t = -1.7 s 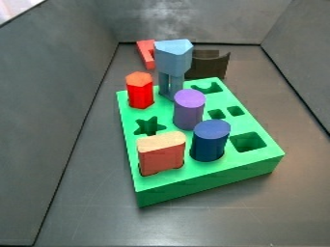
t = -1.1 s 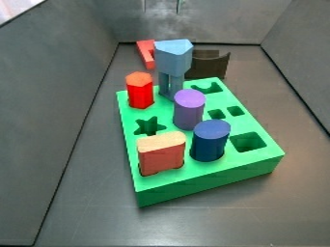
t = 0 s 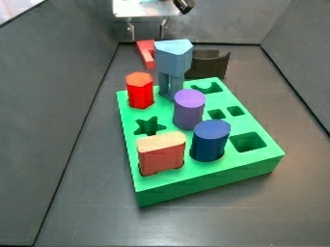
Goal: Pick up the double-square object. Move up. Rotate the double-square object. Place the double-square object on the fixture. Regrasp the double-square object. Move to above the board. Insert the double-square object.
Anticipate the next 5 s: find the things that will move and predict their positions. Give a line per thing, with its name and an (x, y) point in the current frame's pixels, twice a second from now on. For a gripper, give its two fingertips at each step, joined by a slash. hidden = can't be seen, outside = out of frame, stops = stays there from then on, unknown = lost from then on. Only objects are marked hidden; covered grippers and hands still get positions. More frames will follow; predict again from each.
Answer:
red double-square object: (152, 53) (152, 53) (152, 53) (152, 52) (153, 49) (153, 46) (154, 39) (154, 33) (146, 32) (138, 33) (131, 33)
gripper: (161, 38)/(136, 39) (159, 45)/(136, 47) (158, 49)/(135, 51) (153, 49)/(143, 50) (153, 50)/(143, 51) (154, 44)/(143, 45) (155, 35)/(144, 36) (155, 30)/(142, 32) stops

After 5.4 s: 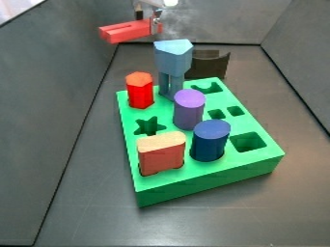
red double-square object: (129, 31) (128, 29) (127, 27) (130, 25) (135, 24) (141, 24) (146, 23) (146, 24) (147, 36) (147, 48) (147, 54)
gripper: (152, 32)/(144, 29) (150, 32)/(146, 28) (148, 32)/(148, 28) (145, 32)/(150, 28) (143, 32)/(152, 29) (142, 31)/(154, 29) (141, 30)/(154, 30) (141, 30)/(155, 31) (141, 44)/(154, 45) (142, 55)/(154, 56) (135, 61)/(162, 61)

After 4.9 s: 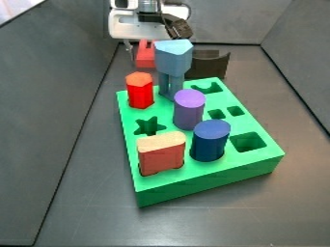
gripper: (137, 61)/(160, 61) (135, 51)/(163, 51) (134, 35)/(163, 35) (133, 34)/(161, 31) (135, 36)/(159, 31) (138, 38)/(156, 29) (143, 39)/(151, 29) (149, 39)/(146, 28) (154, 38)/(142, 29) (158, 37)/(137, 30) (161, 36)/(134, 31)

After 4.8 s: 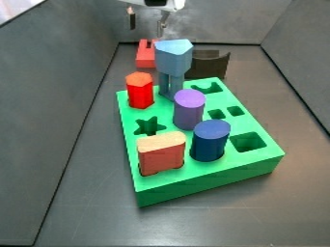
red double-square object: (147, 54) (147, 54) (147, 54) (147, 54) (148, 54) (148, 53) (147, 43) (147, 28) (146, 12) (147, 1) (156, 2)
gripper: (160, 37)/(136, 30) (162, 35)/(133, 32) (162, 36)/(132, 34) (161, 50)/(133, 48) (161, 60)/(134, 58) (154, 63)/(142, 62) (154, 51)/(142, 50) (155, 36)/(142, 36) (155, 19)/(141, 19) (154, 1)/(139, 1) (166, 10)/(151, 10)

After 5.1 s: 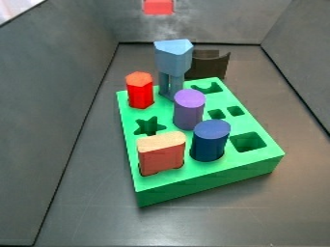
red double-square object: (158, 3) (176, 9) (192, 10) (205, 8) (207, 13) (207, 21) (207, 32) (206, 53) (206, 57) stops
gripper: (170, 12)/(154, 12) (186, 18)/(171, 17) (203, 17)/(187, 17) (218, 11)/(200, 12) (221, 10)/(204, 11) (222, 10)/(204, 10) (219, 25)/(202, 24) (216, 50)/(201, 50) (228, 45)/(193, 45) (235, 15)/(197, 16) outside

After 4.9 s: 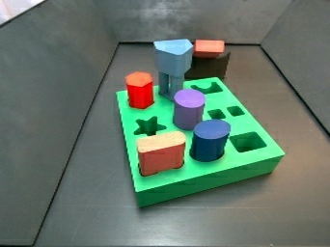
red double-square object: (206, 57) (206, 57) (206, 57) (206, 57) (206, 57) (206, 57) (206, 57) (206, 57) (206, 57) (206, 57) (207, 19)
gripper: outside outside outside outside outside outside outside (234, 5)/(197, 3) (228, 35)/(194, 35) (217, 47)/(202, 47) (216, 20)/(200, 20)

